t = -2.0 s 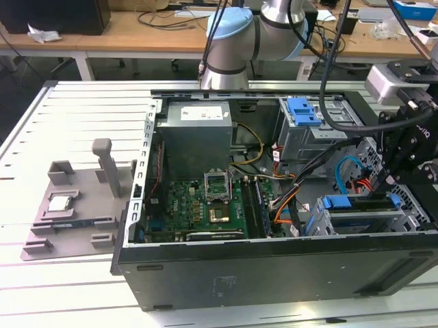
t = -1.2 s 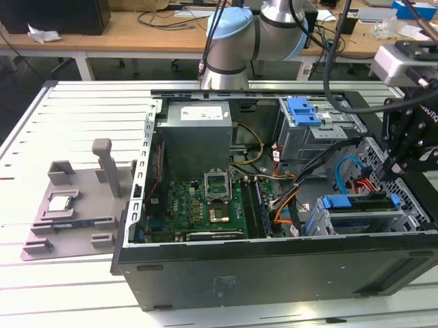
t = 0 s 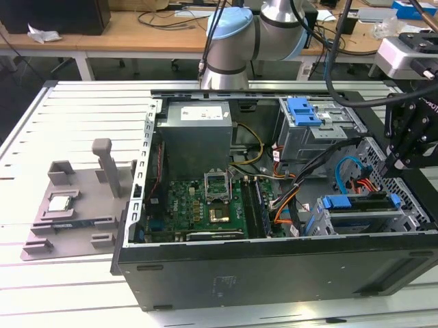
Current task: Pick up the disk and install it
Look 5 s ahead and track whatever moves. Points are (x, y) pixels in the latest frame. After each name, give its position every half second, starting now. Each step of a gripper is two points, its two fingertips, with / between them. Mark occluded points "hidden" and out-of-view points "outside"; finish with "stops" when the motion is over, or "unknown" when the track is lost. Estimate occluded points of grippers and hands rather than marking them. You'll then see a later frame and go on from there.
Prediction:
gripper: (388, 176)/(388, 176) (388, 176)/(388, 176) (387, 175)/(388, 177) (383, 168)/(392, 182) (372, 162)/(380, 176) (362, 163)/(369, 177) (361, 164)/(369, 178) (364, 169)/(366, 173) (365, 172)/(367, 175) (368, 181)/(370, 184) (365, 189)/(367, 192)

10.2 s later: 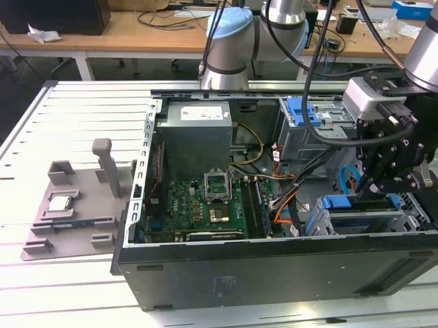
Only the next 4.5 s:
gripper: (362, 194)/(364, 197) (362, 194)/(364, 197) (362, 190)/(367, 197) (367, 187)/(367, 187) (371, 189)/(371, 189) (370, 191)/(370, 191) (368, 192)/(369, 193) (372, 189)/(373, 189) (379, 184)/(380, 184) (386, 176)/(386, 176)

